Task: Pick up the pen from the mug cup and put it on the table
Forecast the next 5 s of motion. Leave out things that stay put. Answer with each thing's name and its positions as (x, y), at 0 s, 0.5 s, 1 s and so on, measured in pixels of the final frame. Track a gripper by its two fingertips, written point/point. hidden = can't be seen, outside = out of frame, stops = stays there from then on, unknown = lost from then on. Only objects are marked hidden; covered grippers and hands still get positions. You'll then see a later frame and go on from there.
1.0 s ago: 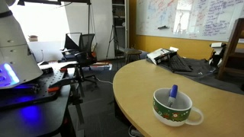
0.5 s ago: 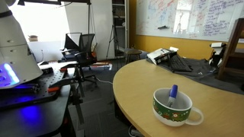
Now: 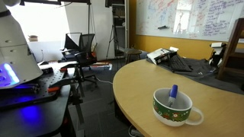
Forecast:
gripper: (110, 6)/(108, 7) (128, 26)/(130, 24) (131, 38)/(141, 35) (129, 43)/(147, 39) (132, 45)/(158, 41) (134, 44)/(160, 40) (148, 65)/(175, 68) (161, 85)/(189, 97) (161, 85)/(187, 97) (161, 90)/(177, 96) (162, 89)/(176, 95)

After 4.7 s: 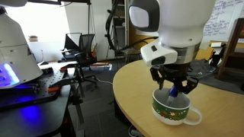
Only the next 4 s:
blue-capped gray marker pen: (170, 99) (170, 99) (170, 99) (166, 87) (154, 74) (142, 60) (148, 77) (146, 83) (144, 83)
gripper: (162, 89)/(176, 95) (163, 90)/(174, 95) (168, 94)/(174, 97) (165, 83)/(171, 85) (151, 54)/(156, 55) (141, 54)/(144, 55) (149, 73)/(153, 75) (146, 77)/(152, 80) (149, 63)/(169, 67)

